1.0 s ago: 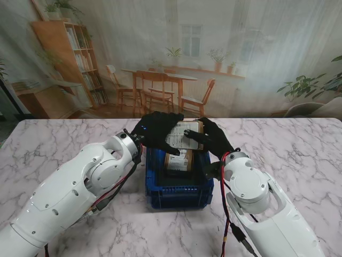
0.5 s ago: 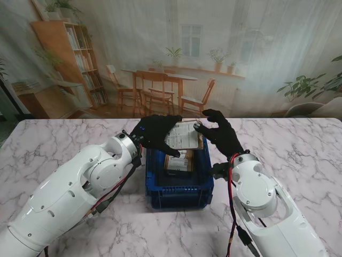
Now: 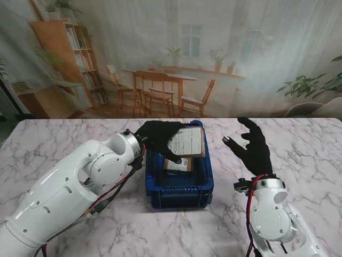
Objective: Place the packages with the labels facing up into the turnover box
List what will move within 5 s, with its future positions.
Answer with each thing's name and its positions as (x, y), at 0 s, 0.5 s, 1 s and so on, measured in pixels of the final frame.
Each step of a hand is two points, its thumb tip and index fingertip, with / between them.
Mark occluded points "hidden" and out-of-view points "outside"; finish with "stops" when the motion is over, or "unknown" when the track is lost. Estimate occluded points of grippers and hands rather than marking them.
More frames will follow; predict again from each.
cardboard package with large white label: (184, 142) (183, 153) (180, 162) (179, 165) (178, 168) (181, 169) (178, 179) stops
left robot hand: (180, 162)/(184, 125) (180, 171)/(185, 135) (177, 179)/(183, 145) (176, 183)/(183, 148) (175, 185)/(182, 151) (179, 183)/(185, 152) (178, 178)/(187, 148) (178, 176)/(189, 143) (170, 154)/(173, 129) (148, 144)/(148, 123) (135, 143)/(133, 126)
right robot hand: (223, 139)/(238, 119) (230, 146)/(246, 128) (230, 147)/(246, 130) (230, 147)/(246, 130) (231, 148)/(247, 131) (232, 148)/(247, 131) (232, 148)/(247, 131) (232, 148)/(247, 131) (232, 149)/(246, 131) (227, 146)/(234, 128) (221, 145)/(224, 129)

